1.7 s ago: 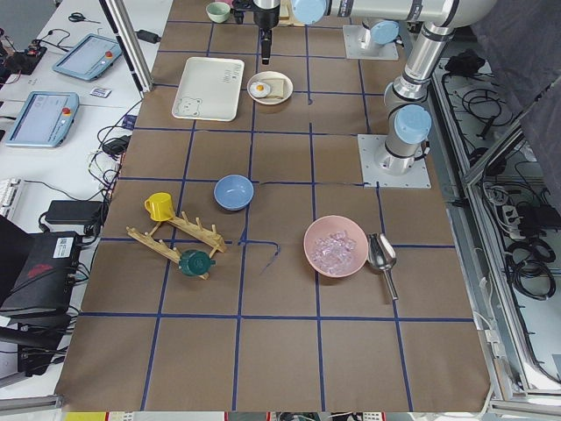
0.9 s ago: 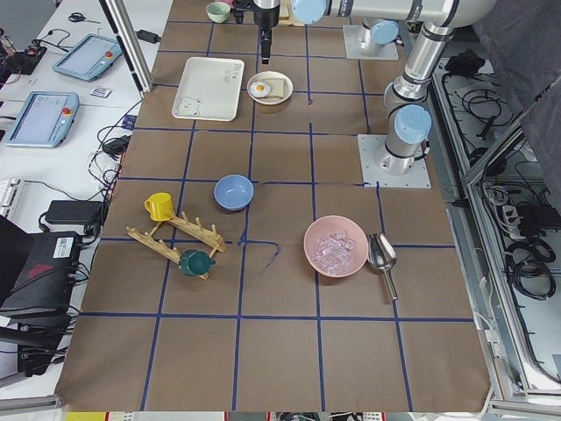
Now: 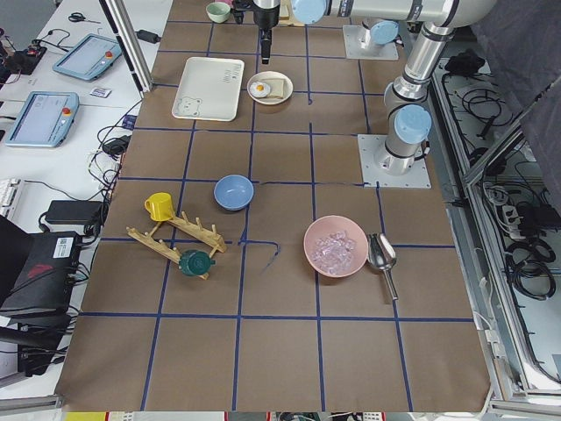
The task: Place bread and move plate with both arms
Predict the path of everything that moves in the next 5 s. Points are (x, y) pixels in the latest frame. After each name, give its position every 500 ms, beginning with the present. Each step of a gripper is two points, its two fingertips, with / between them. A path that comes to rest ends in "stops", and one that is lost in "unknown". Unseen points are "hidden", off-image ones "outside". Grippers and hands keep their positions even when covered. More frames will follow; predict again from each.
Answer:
robot's right gripper: outside outside outside outside outside outside (268, 4)/outside (273, 9)/(273, 4) (275, 8)/(275, 6) (276, 3)/(276, 2) outside

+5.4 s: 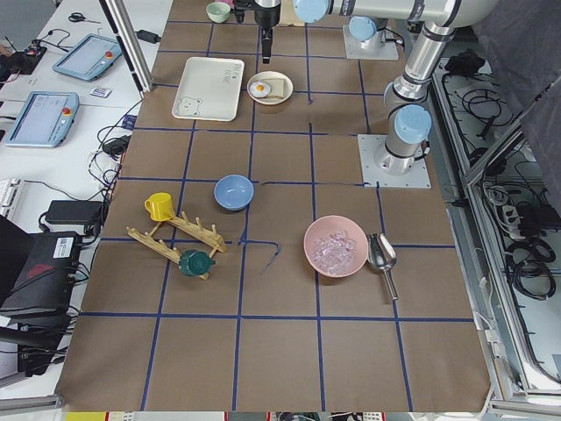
bread slice with brown crust: hidden (255, 26) (260, 44) (265, 65) (269, 83) (269, 89) (269, 89) (269, 89) hidden hidden hidden
robot's left gripper: (266, 64)/(265, 45) (266, 64)/(265, 45) (266, 65)/(265, 46) (266, 65)/(265, 46) (266, 65)/(265, 46) (265, 66)/(264, 47) (265, 80)/(264, 60) (270, 105)/(268, 86) (271, 115)/(269, 96) (272, 116)/(270, 100) (272, 114)/(271, 102)
robot's right gripper: outside (258, 11)/(258, 11) (265, 55)/(265, 55) (269, 71)/(269, 71) (270, 75)/(269, 74) (262, 71)/(259, 69) (247, 35)/(242, 27) outside outside outside outside

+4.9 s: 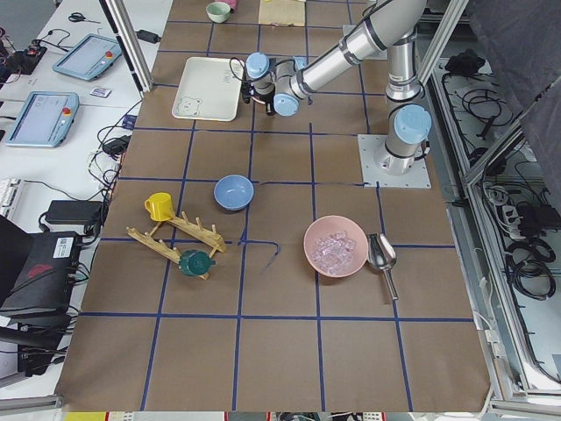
bread slice with brown crust: hidden hidden hidden (255, 84) hidden hidden (217, 86) stops
round cream plate: (270, 88) (264, 86) (259, 84) (246, 83) (222, 85) stops
robot's left gripper: (272, 115)/(271, 102) (271, 109)/(271, 107) (264, 102)/(264, 101) (242, 95)/(242, 95) (221, 100)/(221, 100) (220, 104)/(220, 103) (220, 104)/(219, 91) (237, 87)/(235, 67) (268, 69)/(265, 49) (272, 65)/(270, 47) (266, 62)/(264, 44)

